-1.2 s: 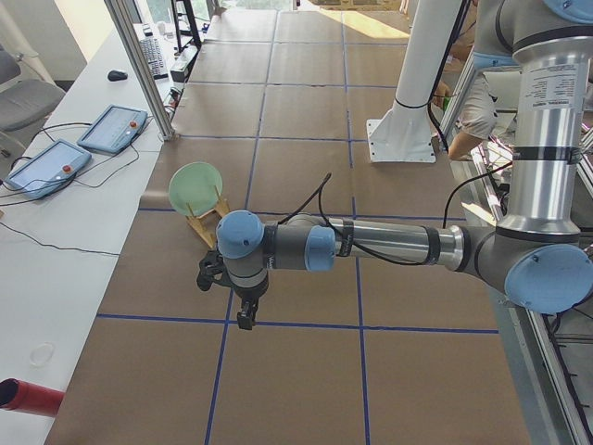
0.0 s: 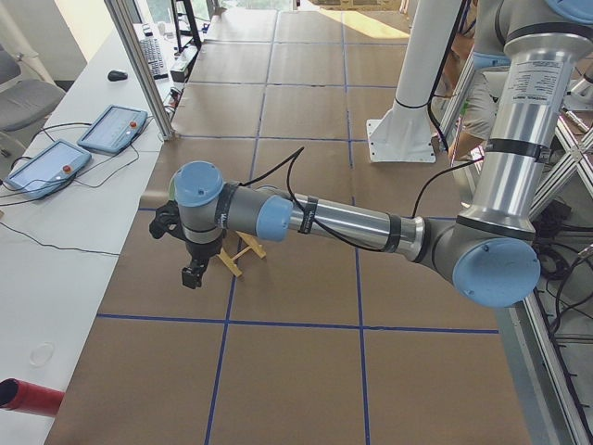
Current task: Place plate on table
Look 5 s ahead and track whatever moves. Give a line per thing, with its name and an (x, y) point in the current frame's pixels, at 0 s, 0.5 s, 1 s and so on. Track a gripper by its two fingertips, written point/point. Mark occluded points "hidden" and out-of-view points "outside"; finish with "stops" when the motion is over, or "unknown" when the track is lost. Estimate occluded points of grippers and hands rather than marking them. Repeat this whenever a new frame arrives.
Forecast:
light green plate: (196, 188) (196, 188) (196, 188) (196, 188) (196, 188) (190, 175) (184, 160) (185, 146) (212, 138) (238, 136) (263, 150)
black robot gripper: (189, 287)/(195, 283) (188, 256)/(194, 251) (187, 225)/(193, 221) (186, 208)/(191, 205) (185, 191)/(189, 188) (179, 175)/(183, 172) (173, 159)/(177, 156) (174, 142)/(177, 139) (202, 125)/(205, 122) (229, 118)/(232, 115) (254, 132)/(256, 128)

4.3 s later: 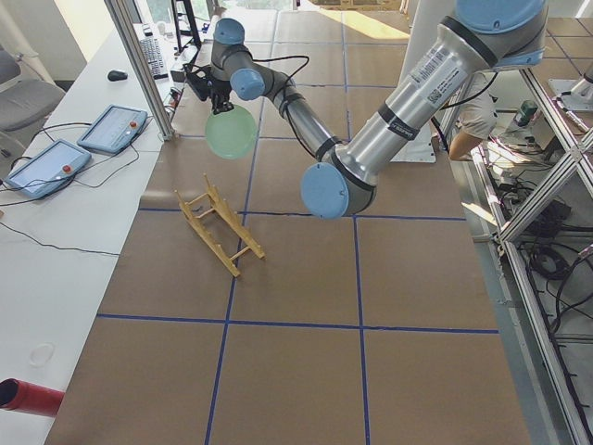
light green plate: (231, 132) (256, 146) (280, 160) (305, 174) stops
black robot gripper: (221, 113)/(224, 110) (246, 128)/(249, 124) (271, 142)/(273, 138) (295, 157)/(297, 151) (278, 145)/(280, 140) (258, 141)/(260, 136) (220, 191)/(225, 187) (234, 246)/(237, 240) (247, 300)/(250, 294) (258, 337)/(261, 331) (264, 335)/(266, 329)

